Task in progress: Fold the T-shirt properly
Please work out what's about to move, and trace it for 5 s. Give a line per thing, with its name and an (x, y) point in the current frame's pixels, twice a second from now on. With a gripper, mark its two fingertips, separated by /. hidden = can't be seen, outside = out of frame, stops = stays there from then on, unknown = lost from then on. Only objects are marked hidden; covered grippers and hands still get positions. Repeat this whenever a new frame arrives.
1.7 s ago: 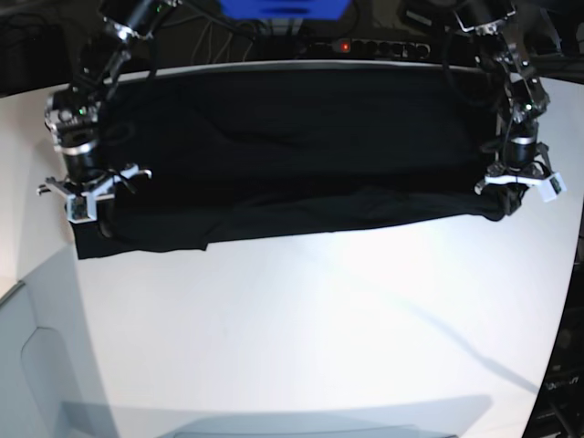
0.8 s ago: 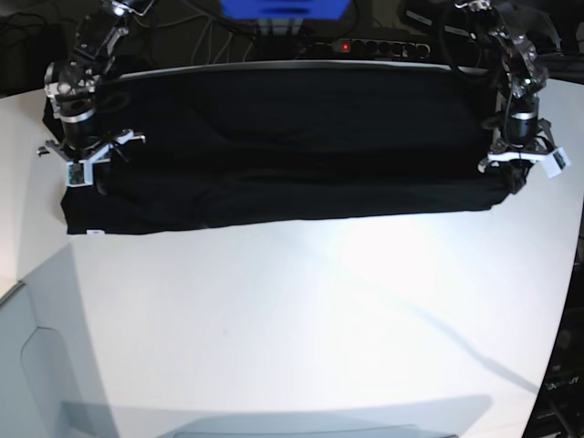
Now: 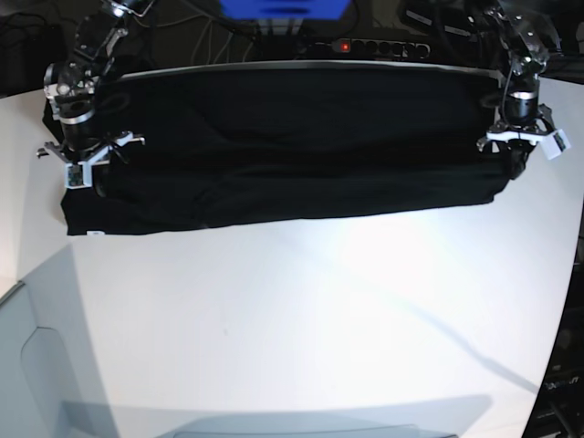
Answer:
robot's left gripper: (512, 176)/(512, 176) (503, 160)/(503, 160) (500, 149)/(500, 149) (498, 139)/(493, 142) (522, 128)/(504, 140) (528, 132)/(510, 144) (528, 132)/(510, 145) (529, 137)/(511, 150) stops
robot's right gripper: (106, 195)/(103, 196) (104, 195)/(101, 195) (91, 189)/(88, 189) (99, 177)/(97, 177) (78, 202)/(51, 204) (131, 197)/(105, 203) (113, 184)/(111, 184) (106, 170)/(104, 170) (113, 144)/(102, 147) (77, 162)/(53, 164) (104, 136)/(82, 136)

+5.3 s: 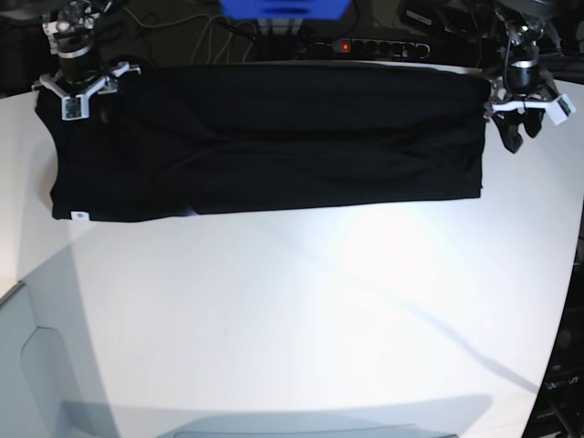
black T-shirt: (262, 138) (262, 138) (263, 140) (263, 140) (267, 142) (276, 150) (247, 151) (228, 151) (221, 151) (218, 152) (216, 152)
robot's left gripper: (530, 137)/(512, 150) (531, 136)/(513, 149) (495, 145)/(471, 156) (485, 136)/(465, 147) (481, 136)/(479, 137) (510, 172)/(508, 173) (391, 174)/(388, 174) (277, 182)/(274, 181) (245, 178)/(242, 176) (234, 174)/(218, 167) (303, 193)/(263, 175)
robot's right gripper: (110, 120)/(88, 123) (101, 152)/(78, 154) (115, 151)/(93, 152) (115, 151)/(93, 152) (115, 151)/(94, 152) (132, 159)/(110, 159) stops

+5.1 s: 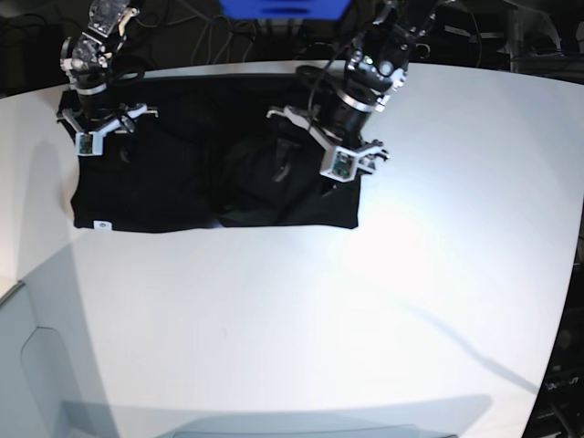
black T-shirt: (215, 152) (215, 152) (215, 152) (215, 152) (215, 152) (215, 155) (212, 156) (221, 156) (251, 154) (285, 158) (304, 162)
robot's left gripper: (316, 190)/(276, 174) (211, 145)/(187, 112) (283, 220)/(248, 198) (238, 224)/(207, 204) (239, 246)/(206, 224) (379, 221)/(341, 214) (413, 187)/(383, 192) (377, 193)/(347, 194) (369, 194)/(339, 195) stops
robot's right gripper: (131, 159)/(110, 159) (131, 159)/(109, 160) (120, 169)/(97, 170) (109, 181)/(78, 181) (93, 170)/(67, 167) (93, 173)/(80, 171) (84, 171)/(82, 170) (107, 195)/(105, 195) (239, 186)/(237, 187) (331, 188)/(329, 190) (359, 187)/(358, 189)

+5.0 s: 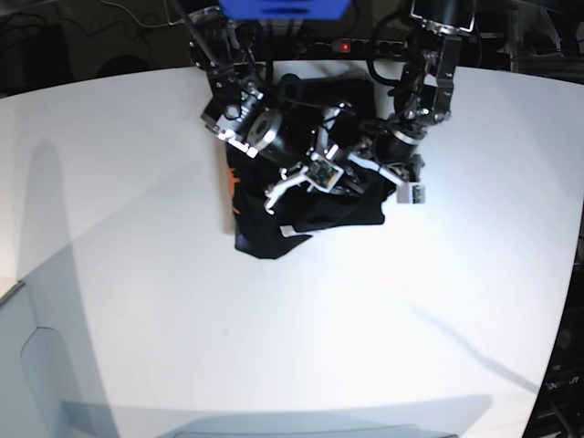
black T-shirt: (304, 162) (329, 156) (341, 162) (343, 162) (346, 161) (348, 160) (352, 155) (367, 138) stops
robot's left gripper: (371, 192)/(342, 192) (419, 164)/(388, 166) (403, 179)/(372, 180) (402, 180)/(371, 181) (402, 167)/(370, 166) (431, 172)/(393, 171) (477, 168)/(438, 166) (519, 166)/(482, 171) (520, 165)/(489, 176) (533, 165)/(503, 177) (533, 164)/(503, 177)
robot's right gripper: (359, 187)/(358, 189) (357, 196)/(356, 198) (402, 177)/(401, 179) (419, 175)/(419, 178) (418, 187)/(417, 190) (418, 186)/(417, 188) (417, 161)/(417, 163) (434, 108)/(429, 135) (392, 150)/(378, 184) (359, 130)/(345, 161) (361, 126)/(360, 127)

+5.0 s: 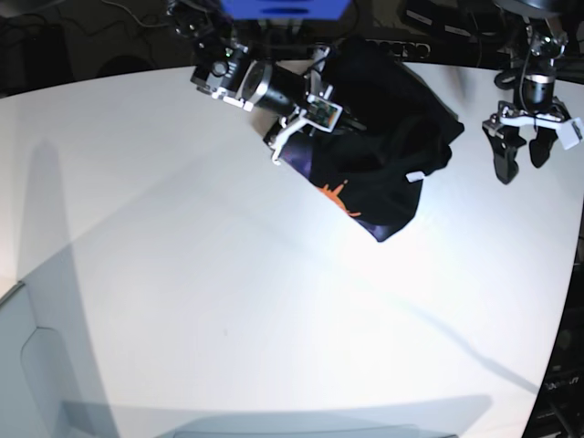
black T-shirt: (367, 138) (367, 133) (366, 133) (370, 133) (370, 133) (370, 133) (376, 129) (386, 120) (388, 118) (385, 122) (363, 149)
robot's left gripper: (533, 164)/(503, 177) (533, 164)/(503, 177) (521, 147)/(493, 161) (480, 125)/(451, 140) (445, 137)/(412, 149) (431, 143)/(426, 145) (453, 114)/(452, 115) (462, 98)/(439, 117) (468, 92)/(441, 112) (462, 84)/(436, 105) (434, 119)/(409, 138)
robot's right gripper: (361, 126)/(360, 127) (366, 61)/(365, 65) (363, 58)/(353, 90) (328, 120)/(312, 152) (324, 131)/(308, 163) (323, 132)/(307, 165) (323, 137)/(307, 168) (325, 134)/(309, 165) (329, 139)/(313, 166) (325, 155)/(309, 181) (296, 187)/(277, 210)

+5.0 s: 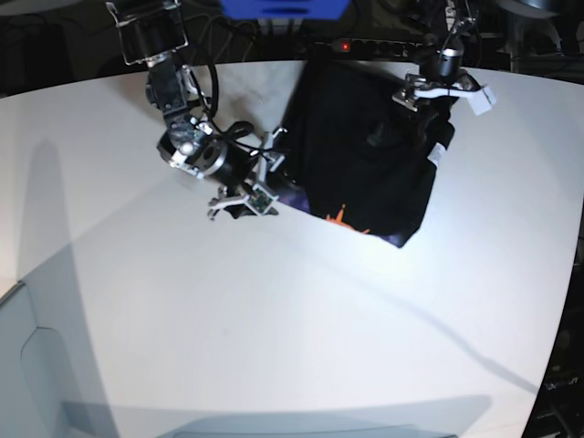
black T-shirt: (363, 149) (347, 169) (369, 147) (373, 142) (372, 144) (360, 160) (315, 200) (265, 222) (225, 203) (201, 184) (191, 179)
robot's left gripper: (434, 119)/(409, 138) (431, 154)/(401, 171) (452, 95)/(426, 118) (453, 86)/(428, 109) (416, 97)/(396, 119) (399, 130)/(392, 135) (351, 199)/(347, 198) (284, 240)/(283, 235) (237, 225)/(239, 221) (187, 188)/(189, 185) (169, 207)/(191, 185)
robot's right gripper: (296, 187)/(277, 210) (267, 193)/(246, 214) (277, 193)/(255, 215) (279, 194)/(257, 216) (279, 195)/(257, 216) (256, 216)/(231, 235) (198, 257)/(168, 271) (133, 260)/(102, 267) (93, 247)/(63, 249) (85, 238)/(55, 240) (85, 240)/(54, 241)

